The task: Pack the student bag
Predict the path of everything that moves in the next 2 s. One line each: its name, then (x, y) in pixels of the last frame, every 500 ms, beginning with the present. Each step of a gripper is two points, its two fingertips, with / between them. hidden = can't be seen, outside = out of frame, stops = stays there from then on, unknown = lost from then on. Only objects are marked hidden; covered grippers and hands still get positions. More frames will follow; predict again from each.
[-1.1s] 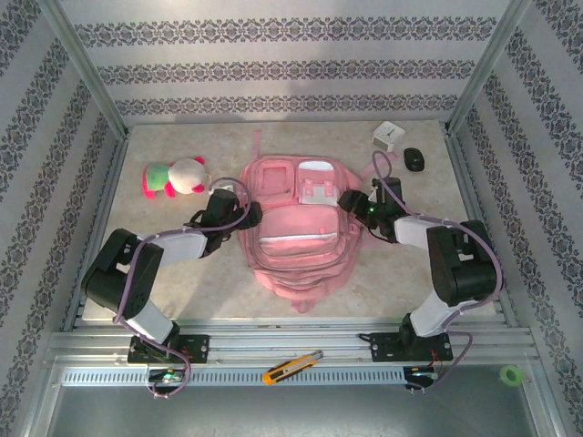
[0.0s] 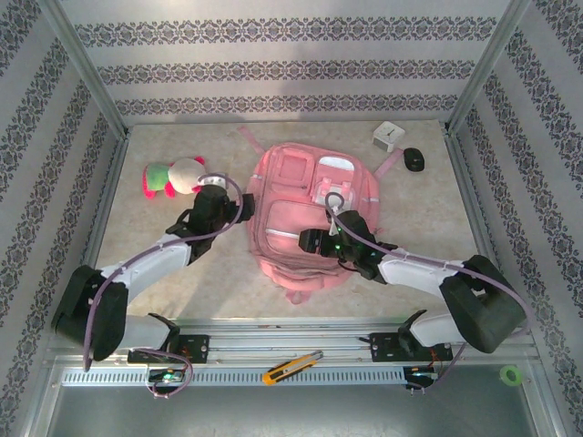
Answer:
robot's left gripper: (217, 199)/(247, 197) (185, 201)/(220, 199) (160, 212)/(196, 211) (181, 217)/(213, 222) (178, 209)/(211, 212)
robot's right gripper: (301, 238)/(317, 240) (341, 208)/(359, 212) (390, 201)/(421, 206) (382, 209)/(412, 209) (364, 207)/(393, 200)

